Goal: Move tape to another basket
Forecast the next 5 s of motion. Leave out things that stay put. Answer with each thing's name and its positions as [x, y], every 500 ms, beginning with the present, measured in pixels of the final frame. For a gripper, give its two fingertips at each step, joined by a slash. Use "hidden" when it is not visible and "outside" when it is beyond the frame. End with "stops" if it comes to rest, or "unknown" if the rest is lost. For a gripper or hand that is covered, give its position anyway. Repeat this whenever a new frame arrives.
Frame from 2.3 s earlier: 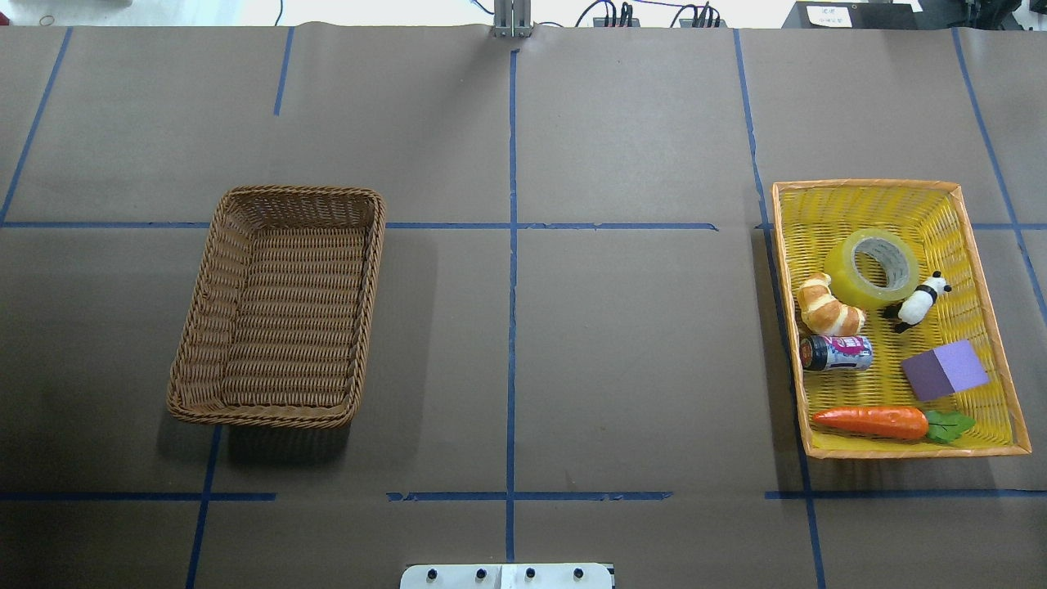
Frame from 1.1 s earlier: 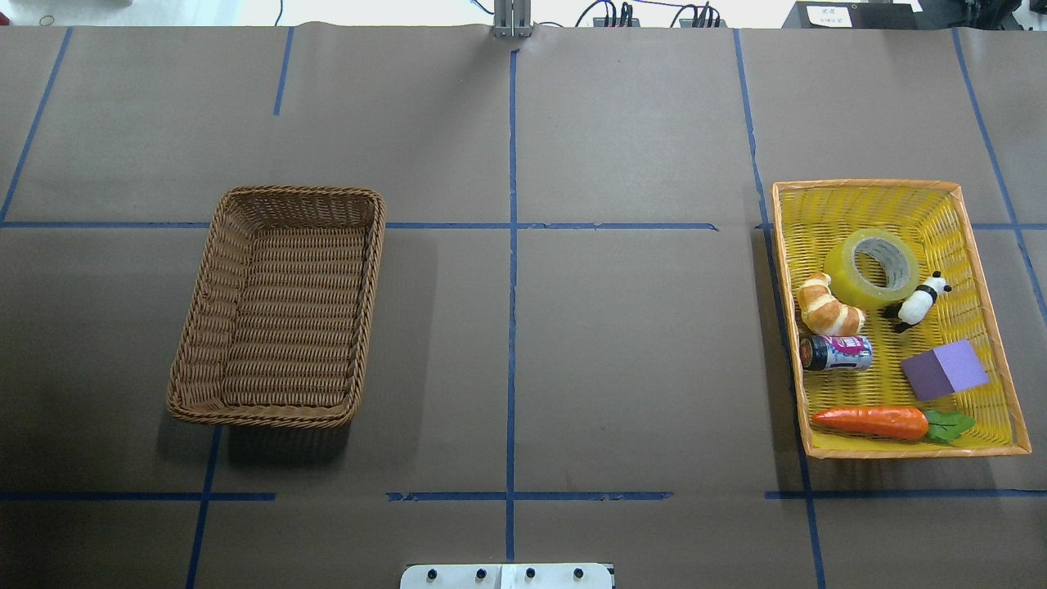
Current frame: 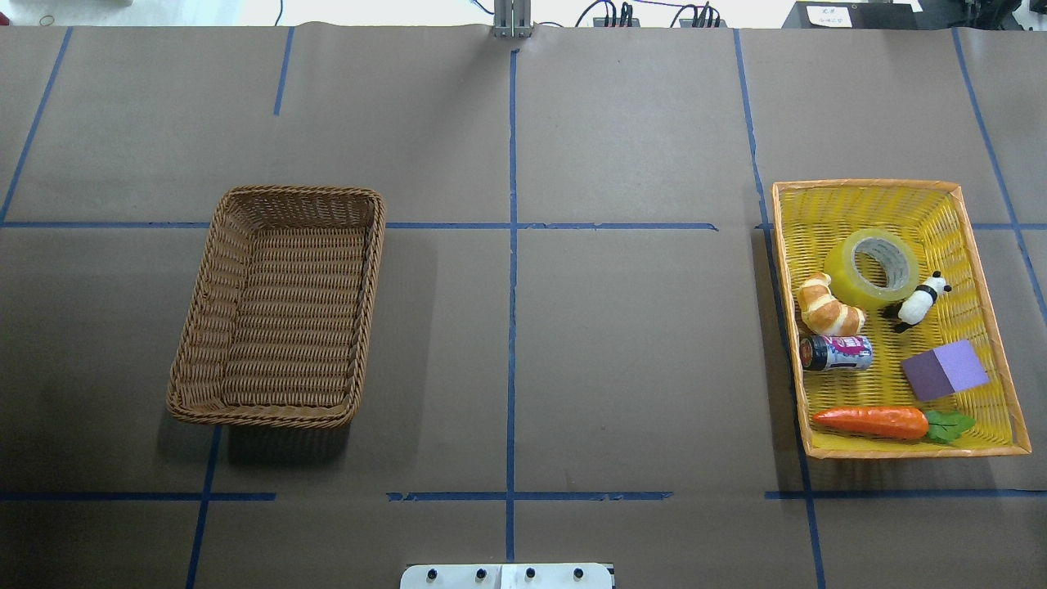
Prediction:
yellow tape roll: [872, 270] [872, 270] [872, 270] [872, 270] [872, 270] [872, 270] [872, 270] [872, 270] [870, 268] [871, 260] [857, 241]
robot's right gripper: outside outside outside [960, 172]/[1022, 171] [909, 209]/[968, 201] [885, 231]/[938, 219] [871, 249]/[922, 235] [868, 262]/[919, 248] [868, 265]/[913, 252] [883, 260]/[895, 257] [902, 228]/[914, 225]

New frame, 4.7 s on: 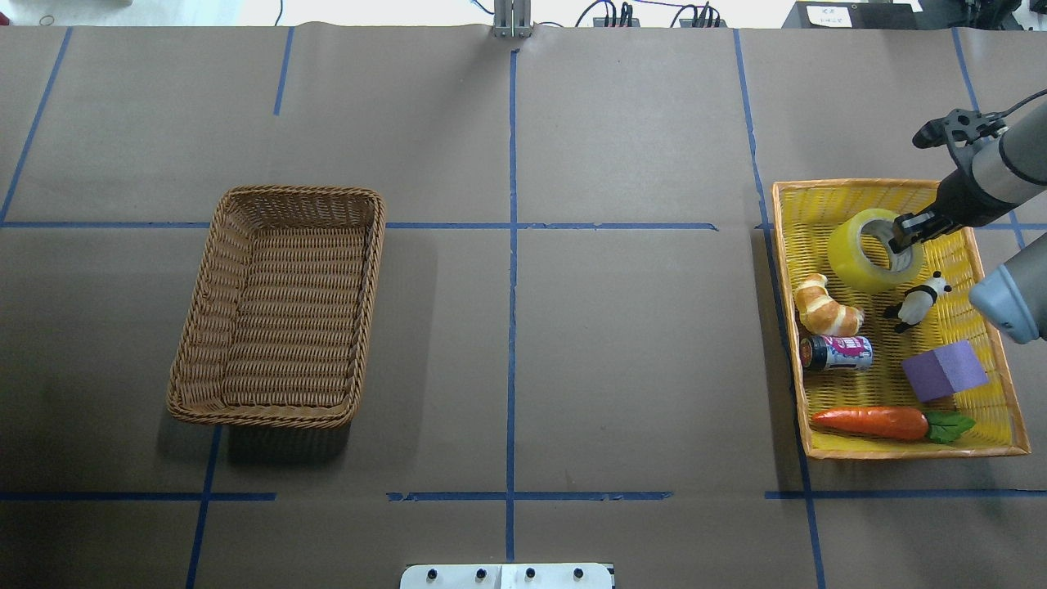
yellow tape roll: [875, 252] [839, 231] [802, 210] [764, 194] [708, 219] [633, 238] [602, 255] [582, 273] [550, 299] [529, 319] [509, 338]
robot's left gripper: outside outside outside outside/[20, 147] [151, 174]/[199, 144] [258, 202]/[301, 164] [307, 227]/[341, 175] [360, 248]/[380, 182] [391, 234]/[401, 148] [423, 270]/[431, 184] [454, 305]/[465, 220]
robot's right gripper: [891, 248]/[903, 245] [903, 209]/[915, 207] [832, 183]/[845, 184] [782, 205]/[795, 207] [725, 230]/[738, 234] [647, 252]/[657, 258] [616, 270]/[624, 277] [591, 289]/[598, 296] [557, 320]/[563, 327] [533, 342]/[538, 348] [517, 353]/[523, 359]

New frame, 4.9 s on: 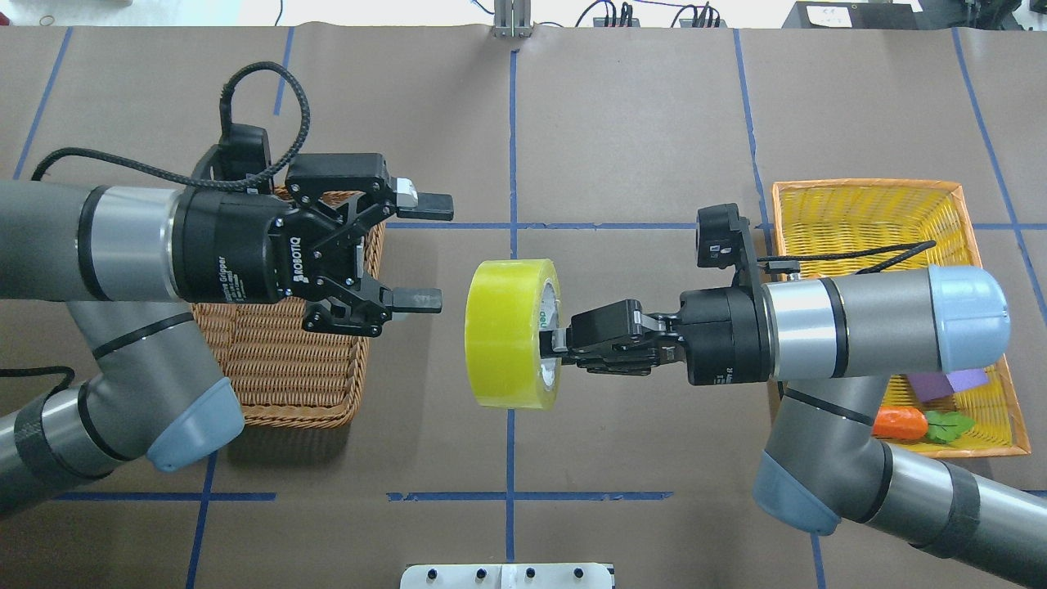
yellow tape roll: [514, 334] [495, 352] [489, 357] [488, 357] [491, 358] [485, 346] [445, 299] [382, 250] [345, 229] [321, 238] [291, 260]
robot's left gripper: [444, 297]/[454, 212] [478, 326]/[489, 241] [494, 343]/[506, 259] [502, 344]/[514, 265] [518, 324]/[523, 294] [518, 318]/[521, 298] [469, 254]/[470, 232] [400, 204]/[402, 183] [372, 197]/[378, 181] [354, 215]/[364, 204] [315, 249]/[327, 244]
robot's right gripper: [523, 348]/[529, 354] [505, 366]/[511, 372] [500, 369]/[506, 375] [499, 371]/[505, 376] [500, 365]/[513, 379] [509, 353]/[530, 379] [518, 350]/[537, 376] [549, 328]/[565, 355] [607, 261]/[634, 289] [671, 231]/[719, 241] [773, 219]/[833, 210]

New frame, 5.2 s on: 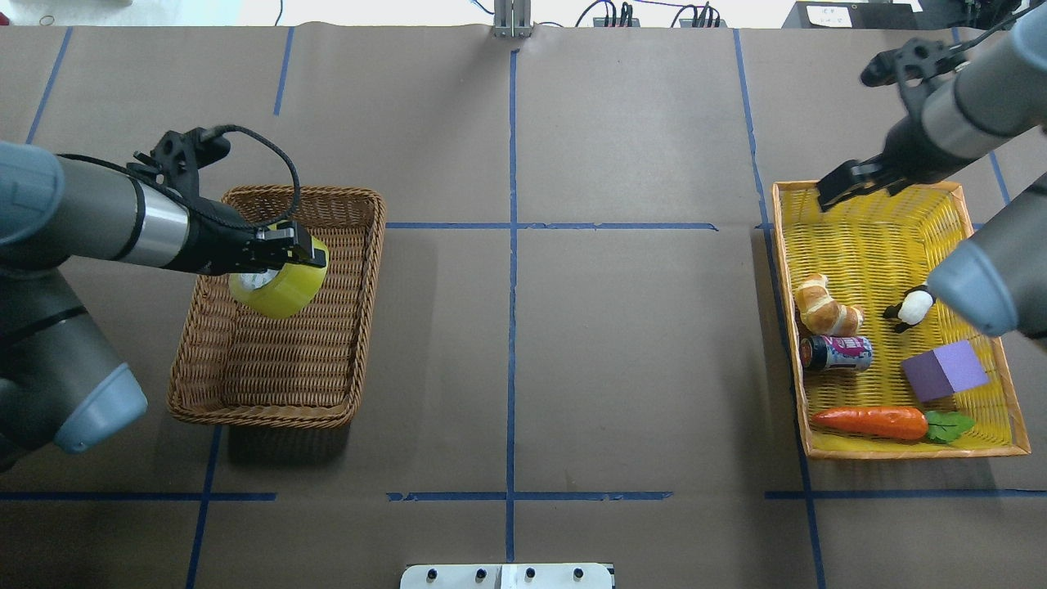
yellow tape roll: [280, 272] [272, 286] [270, 300] [281, 314] stops
robot's left gripper: [311, 262]/[323, 259] [306, 289]/[319, 288] [285, 297]/[305, 298] [200, 279]/[263, 286] [69, 216]/[135, 231] outside outside outside outside outside outside
robot's right gripper: [823, 205]/[886, 190] [962, 173]/[1024, 152] [1012, 181]/outside outside outside outside outside outside stops

